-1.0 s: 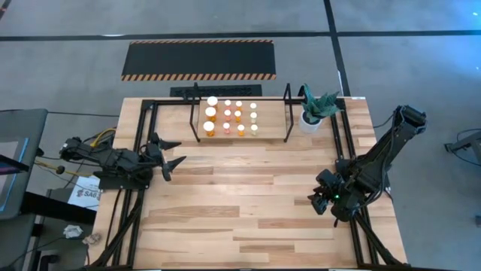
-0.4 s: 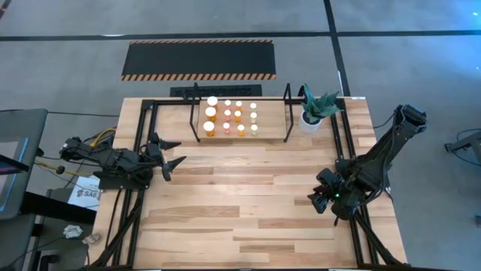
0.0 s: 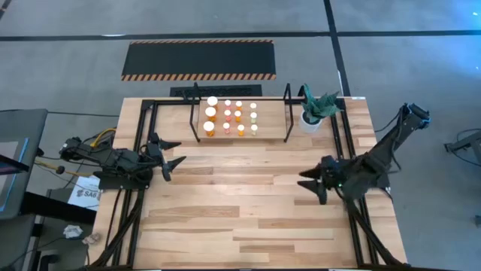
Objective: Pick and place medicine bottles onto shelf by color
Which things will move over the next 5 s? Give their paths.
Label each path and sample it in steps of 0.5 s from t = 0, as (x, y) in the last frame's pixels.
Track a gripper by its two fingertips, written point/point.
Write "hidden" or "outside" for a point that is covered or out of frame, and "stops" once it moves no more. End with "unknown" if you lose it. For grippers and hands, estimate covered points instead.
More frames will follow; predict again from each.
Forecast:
robot's right gripper: (298, 183)/(300, 174) (300, 150)/(300, 138) (304, 135)/(306, 124) (311, 124)/(314, 115) (315, 121)/(319, 111) (314, 124)/(318, 116) (310, 128)/(313, 120) (304, 134)/(308, 125) stops

